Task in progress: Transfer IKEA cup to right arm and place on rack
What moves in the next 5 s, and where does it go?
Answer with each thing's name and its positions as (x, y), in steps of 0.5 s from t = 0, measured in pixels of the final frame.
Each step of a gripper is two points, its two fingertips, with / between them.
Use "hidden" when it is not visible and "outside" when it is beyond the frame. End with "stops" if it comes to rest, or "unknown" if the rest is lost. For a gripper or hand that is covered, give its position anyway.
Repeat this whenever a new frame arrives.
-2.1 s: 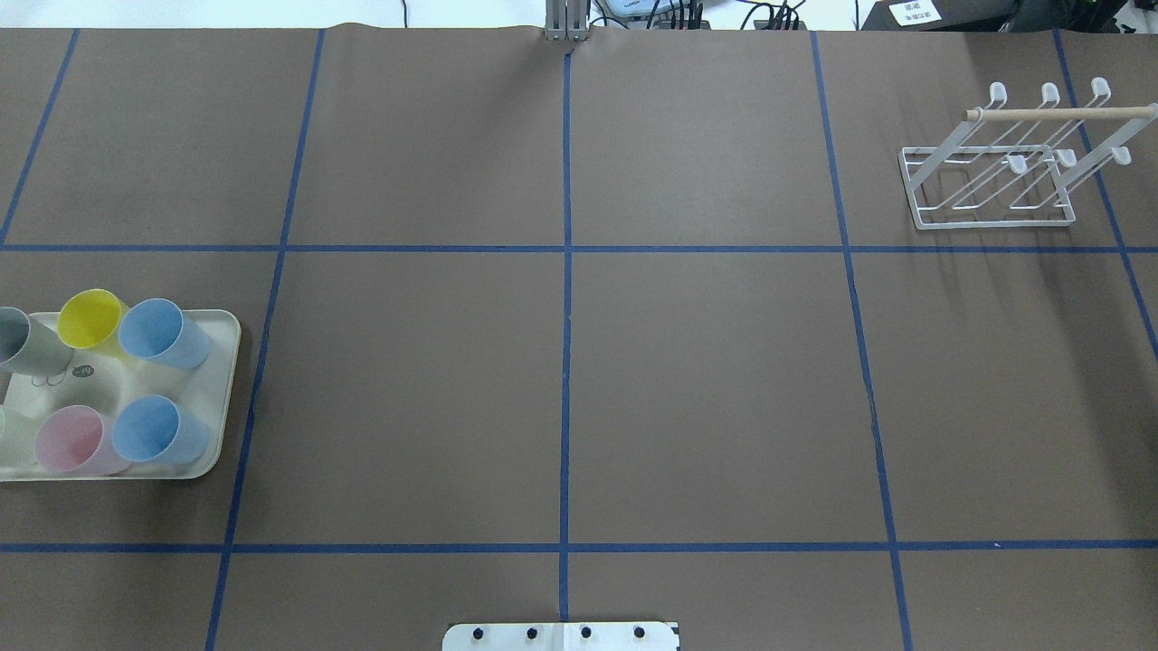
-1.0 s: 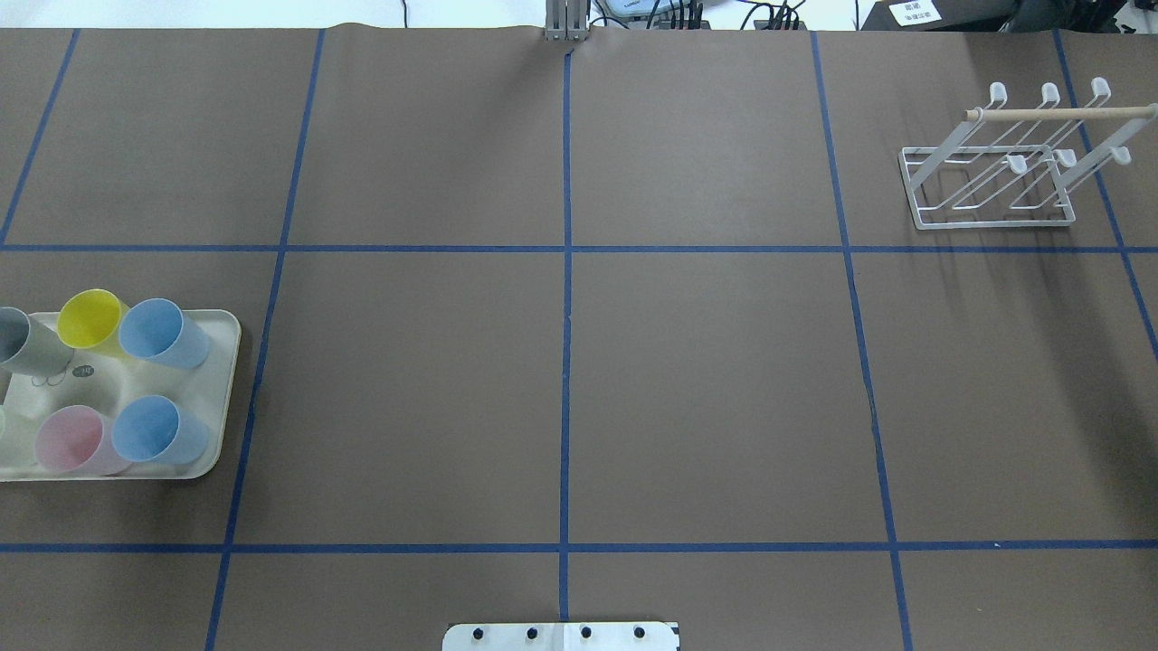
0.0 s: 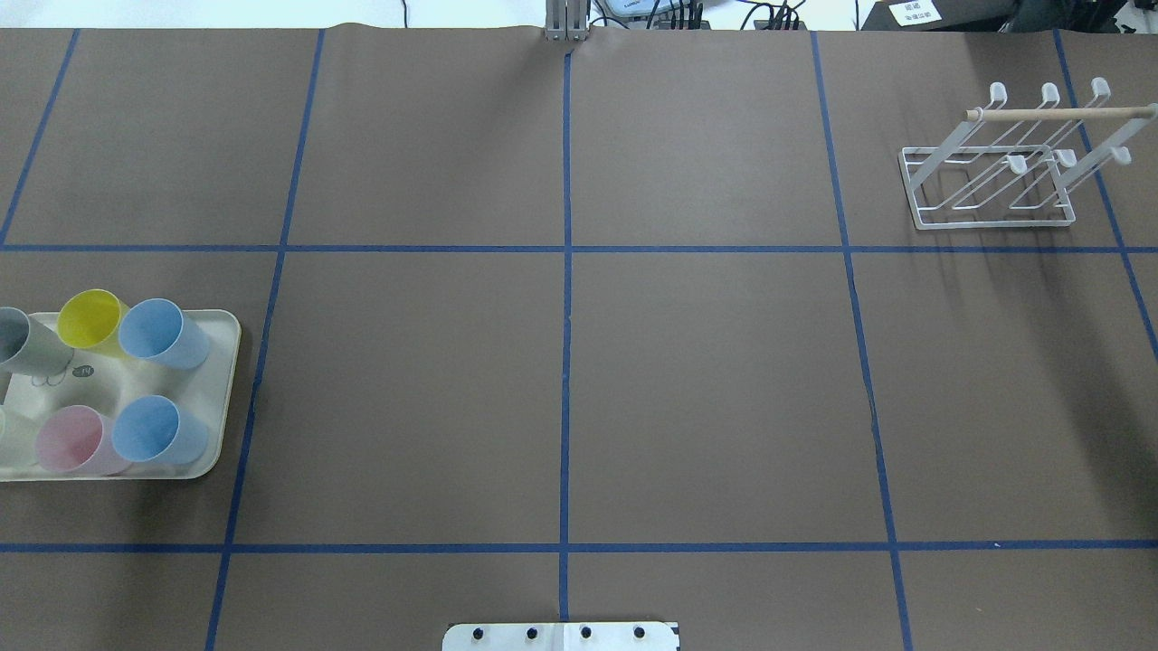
white cup: (2, 430) (2, 430) (2, 430) (2, 430) (2, 430) (2, 430) (2, 432) (3, 437) (3, 442) (0, 459) hidden

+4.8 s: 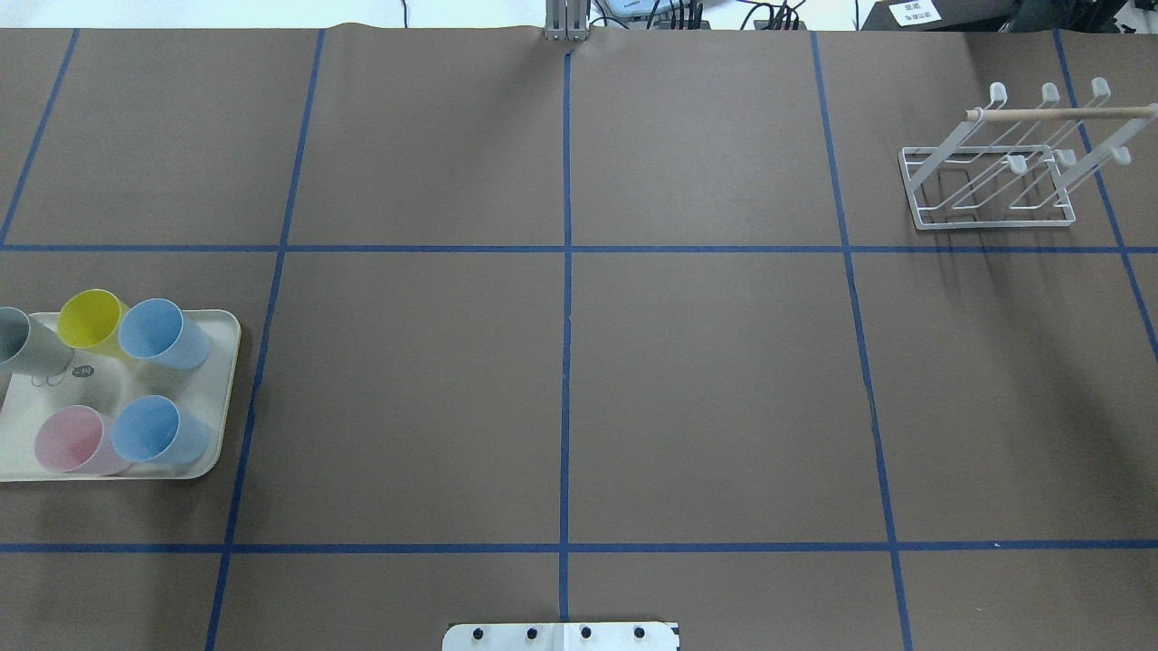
white cup: hidden hidden hidden (150, 148) (312, 128) (424, 109) (500, 96) (573, 83) (587, 82) (582, 89) (603, 102)
robot's left gripper: outside outside outside (104, 167)/(106, 166) (299, 160)/(301, 158) (408, 139)/(409, 137) (497, 131)/(498, 129) (565, 126)/(565, 123) (583, 123)/(583, 121) (580, 128)/(579, 126) (595, 139)/(595, 137)
robot's right gripper: outside outside (1145, 172)/outside (1048, 120)/(1121, 122) (958, 73)/(1027, 85) (842, 62)/(898, 99) (761, 56)/(797, 117) (707, 14)/(728, 101) (654, 39)/(675, 128) (646, 49)/(667, 138) (644, 51)/(665, 139)

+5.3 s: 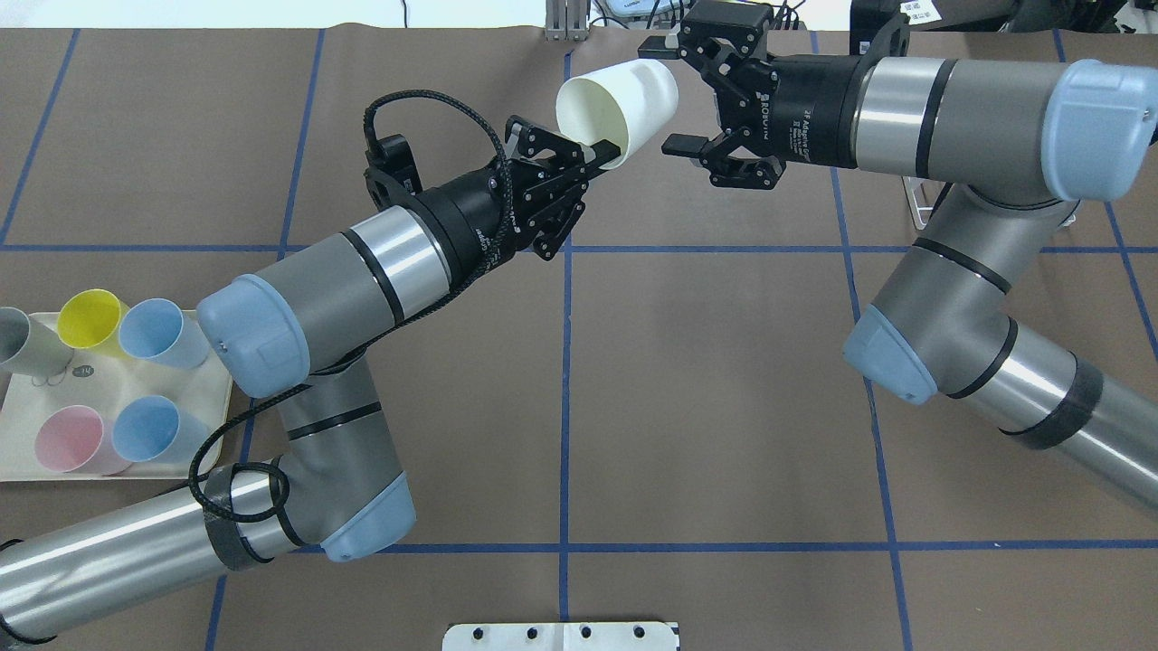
white cup: (617, 110) (634, 110) (638, 114) (702, 89) (837, 35) (992, 15) (1104, 13) (1133, 31) (1126, 42) (1119, 62) (1102, 78)
robot's left gripper: (614, 150)/(614, 148) (635, 149)/(635, 146) (630, 159)/(630, 138) (610, 188)/(609, 102) (582, 172)/(588, 91) (513, 133)/(543, 61) (378, 100)/(433, 41) (268, 112)/(342, 76) (247, 119)/(323, 87) stops
robot's right gripper: (643, 53)/(665, 141) (640, 58)/(661, 142) (633, 66)/(651, 132) (676, 29)/(690, 97) outside/(859, 41) outside outside outside (1118, 5)/outside (1107, 33)/outside (1088, 56)/(1146, 56)

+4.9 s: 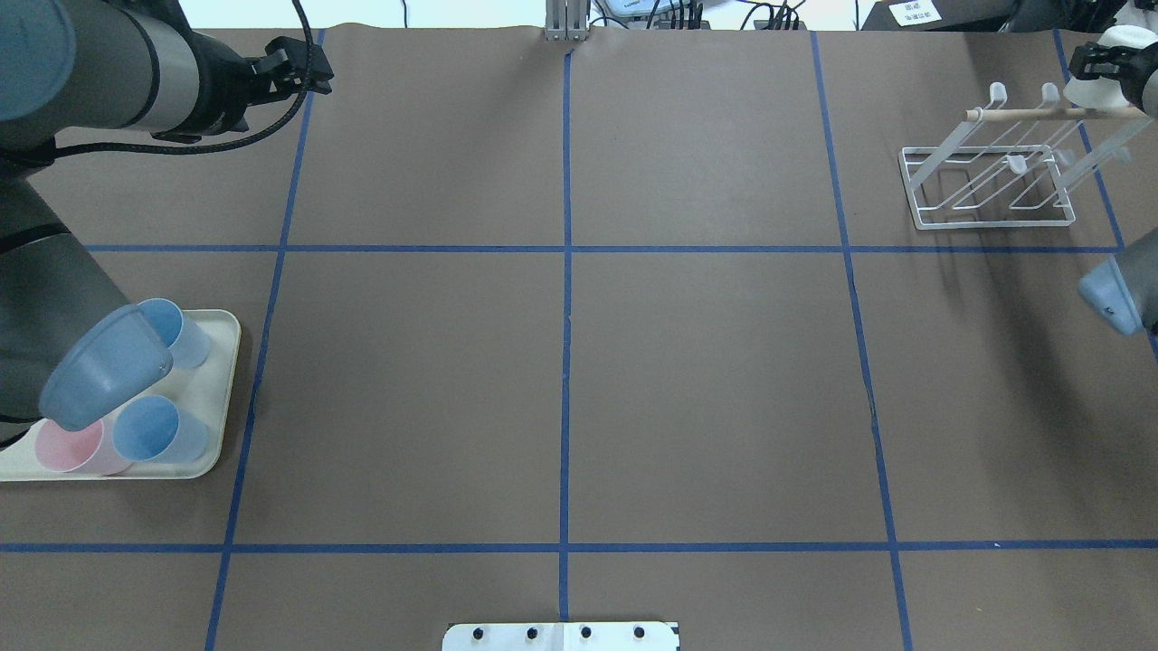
white cup: (1107, 72) (1080, 103) (1074, 105) (1072, 104) (1071, 103) hidden hidden hidden hidden hidden hidden
robot's left gripper: (246, 119)/(322, 85) (248, 119)/(324, 86) (218, 126)/(296, 96) (90, 185)/(178, 180) outside/(73, 301) outside outside outside outside outside/(17, 333) outside
robot's right gripper: (1088, 51)/(1146, 52) (1081, 62)/(1156, 59) (1146, 18)/outside outside (966, 46)/(1023, 78) (835, 110)/(892, 144) (787, 129)/(844, 163) stops

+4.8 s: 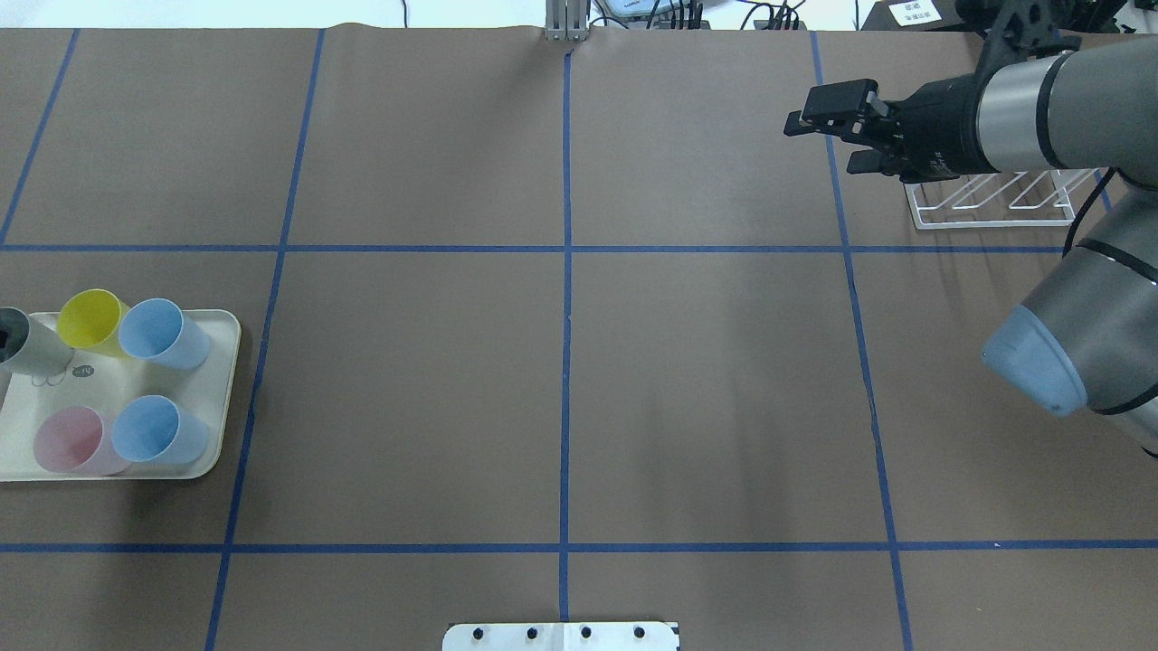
grey cup: (24, 342) (14, 330) hidden (4, 125) (168, 96) (320, 69) (381, 54) (403, 53) (452, 94) (510, 142) (528, 156)
robot's left gripper: outside/(10, 340) outside outside outside (146, 94)/(147, 93) (297, 104)/(298, 101) (369, 93)/(369, 91) (394, 83)/(393, 80) (456, 139)/(455, 136) (516, 187)/(515, 184) (534, 199)/(533, 196)
robot's right gripper: (789, 128)/(846, 163) (788, 128)/(845, 163) (785, 126)/(843, 161) (778, 129)/(834, 167) (760, 106)/(806, 161) (702, 93)/(736, 162) (560, 131)/(596, 206) (538, 124)/(569, 205) (535, 109)/(564, 193) (524, 101)/(553, 183) (524, 100)/(553, 182)

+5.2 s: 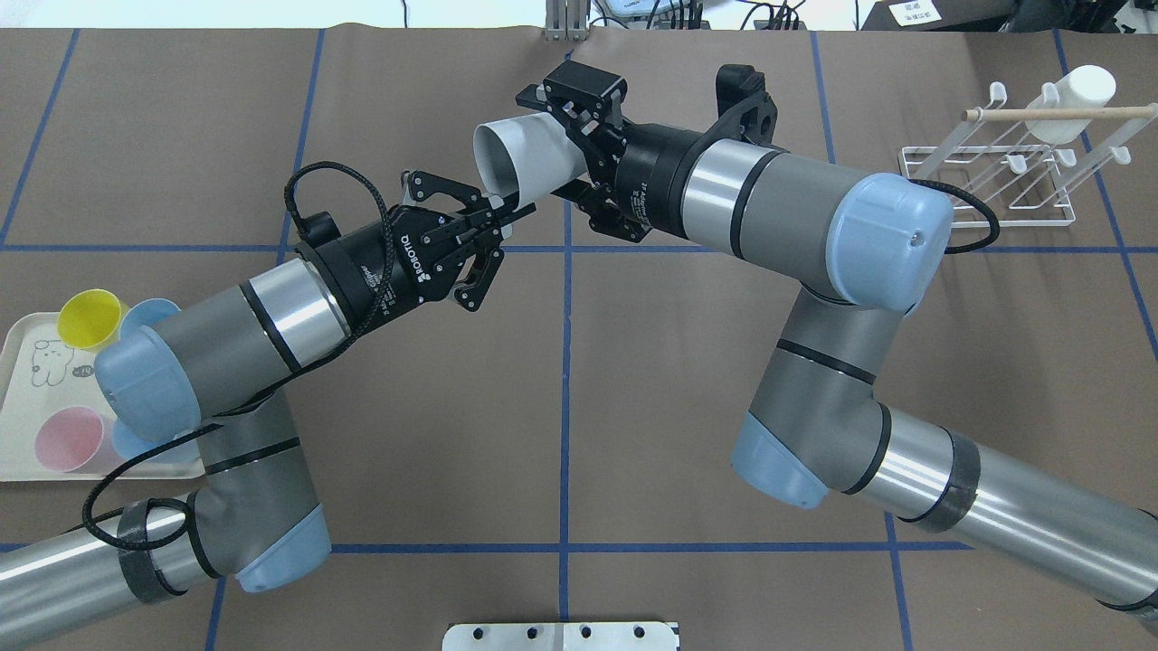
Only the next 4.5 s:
grey cup: (530, 157) (527, 156) (531, 151) (566, 124) (698, 55) (835, 18) (952, 13) (1027, 22) (1049, 51) (1050, 61)
robot's left gripper: (531, 199)/(530, 197) (528, 198)/(527, 195) (532, 210)/(524, 187) (524, 245)/(498, 158) (511, 247)/(496, 166) (493, 243)/(510, 178) (432, 227)/(482, 179) (342, 188)/(408, 147) (321, 183)/(390, 143) (317, 187)/(386, 147)
robot's right gripper: (526, 99)/(554, 180) (527, 101)/(555, 179) (533, 102)/(551, 165) (565, 71)/(581, 134) outside/(721, 46) outside outside outside (1051, 4)/(1109, 8) (1051, 22)/(1109, 25)

